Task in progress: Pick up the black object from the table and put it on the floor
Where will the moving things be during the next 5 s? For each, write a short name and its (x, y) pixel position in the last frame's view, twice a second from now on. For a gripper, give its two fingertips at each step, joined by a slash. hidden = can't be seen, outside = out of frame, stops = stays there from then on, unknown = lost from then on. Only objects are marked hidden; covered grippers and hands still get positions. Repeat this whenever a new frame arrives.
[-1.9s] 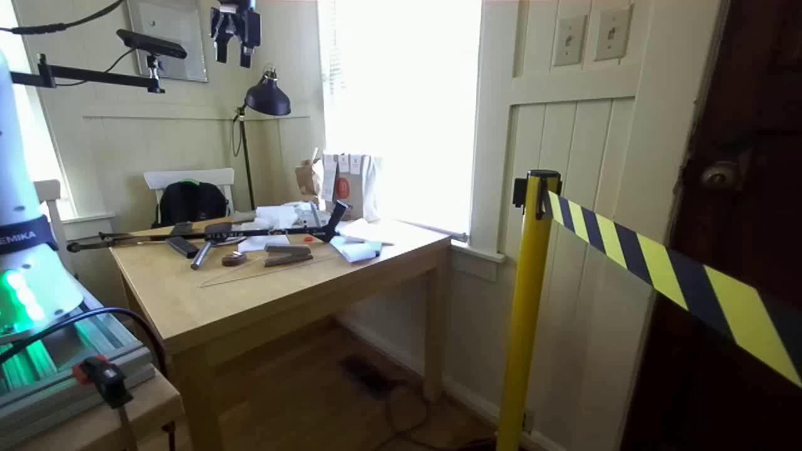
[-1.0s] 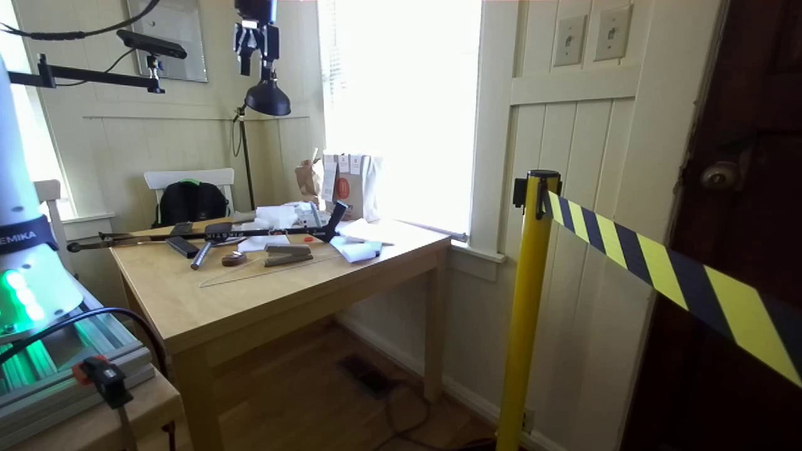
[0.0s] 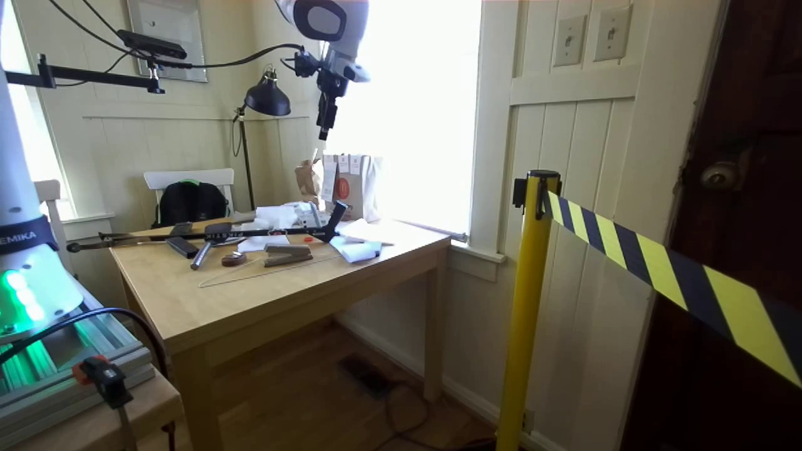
gripper: (322, 140)/(320, 128) (323, 137)/(321, 125) (332, 160)/(330, 146) (342, 173)/(341, 159) (347, 181)/(346, 168) (343, 186)/(343, 173) (336, 201)/(338, 188) (336, 211)/(339, 198) (337, 214)/(341, 203) (336, 215)/(341, 206) (337, 219)/(340, 212)

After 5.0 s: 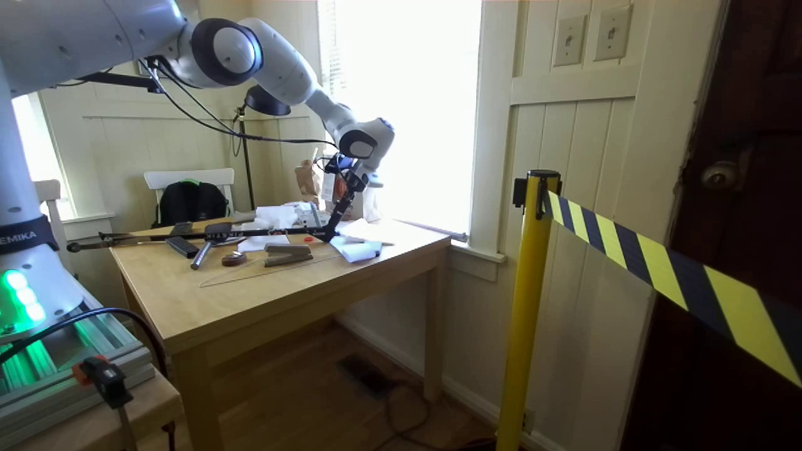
black reacher grabber tool: (226, 233) (228, 229) (228, 219) (228, 209) (228, 198) (231, 182) (234, 167) (240, 153) (247, 142) (262, 132) (267, 123)
gripper: (337, 219)/(340, 212) (337, 214)/(339, 210) (337, 200)/(338, 196) (337, 173)/(338, 169) (330, 146)/(330, 142) (329, 121)/(328, 116) (327, 100)/(325, 95) (331, 77)/(328, 71) (334, 58)/(330, 53) (341, 33)/(338, 27) (339, 14)/(335, 8)

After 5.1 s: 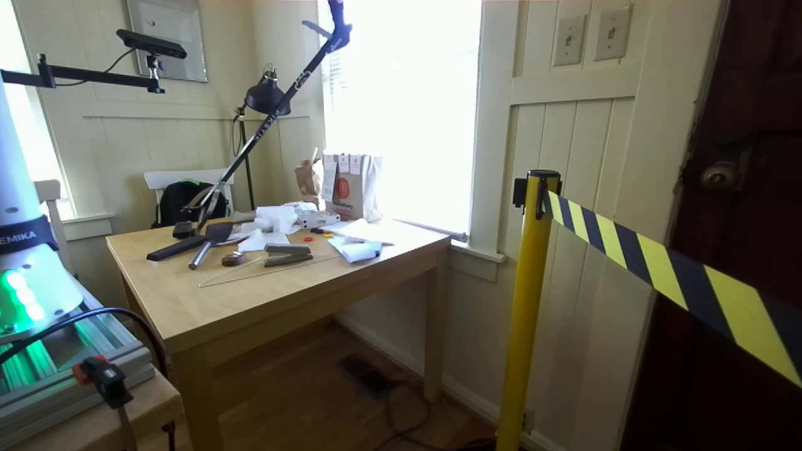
black reacher grabber tool: (268, 121) (271, 101) (286, 79) (301, 51) (303, 36) (315, 39) (326, 49) (336, 61) (345, 80) (363, 102) (381, 124)
gripper: (339, 11)/(334, 5) outside outside outside outside outside outside outside outside outside outside

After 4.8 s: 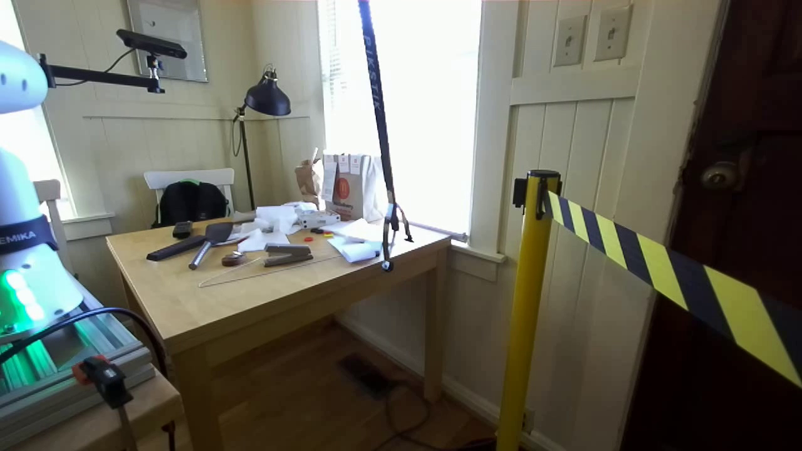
black reacher grabber tool: (380, 113) (384, 140) (390, 167) (396, 191) (402, 213) (411, 237) (410, 241) (410, 248) (414, 257) (420, 267) (415, 275)
gripper: outside outside (345, 18)/(358, 14) (348, 31)/(362, 27) (367, 79)/(377, 74) (388, 120)/(396, 117) (393, 144)/(401, 140) (393, 152)/(401, 148) (402, 182)/(409, 178) (409, 193)/(415, 189) (407, 201)/(413, 197)

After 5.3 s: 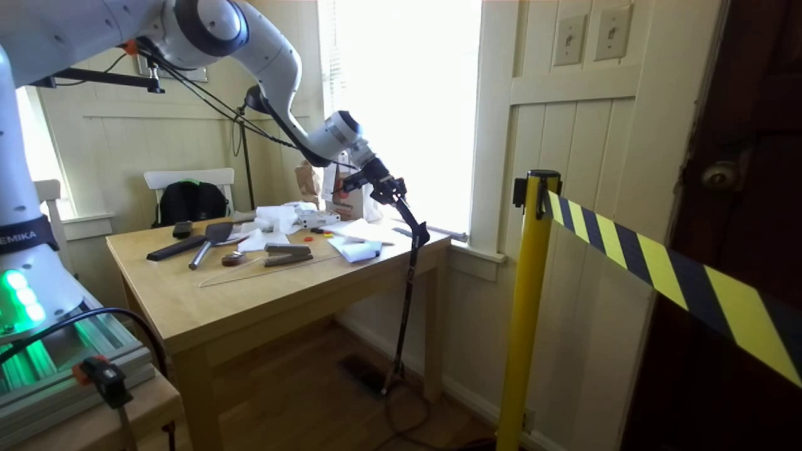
black reacher grabber tool: (411, 279) (412, 284) (412, 284) (413, 285) (418, 282) (414, 287) (423, 296) (424, 301) (419, 303) stops
gripper: (402, 210)/(408, 207) (405, 214)/(410, 210) (406, 213)/(411, 210) (407, 212)/(412, 209) (409, 200)/(414, 197) (403, 196)/(407, 194) (406, 187)/(410, 186) (402, 202)/(406, 200) (406, 207)/(409, 205) (400, 206)/(406, 202) (393, 203)/(403, 196)

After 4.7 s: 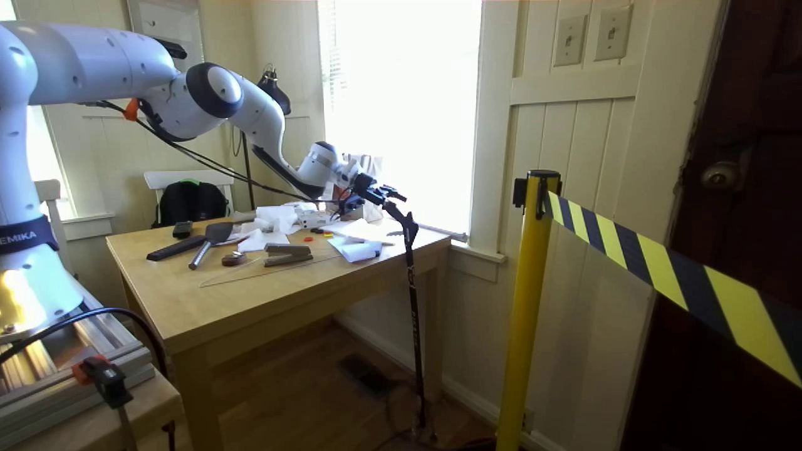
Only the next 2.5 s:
gripper: (396, 204)/(405, 198) (386, 199)/(398, 192) (366, 157)/(382, 149) (328, 130)/(350, 122) (277, 138)/(302, 131) (295, 129)/(321, 121)

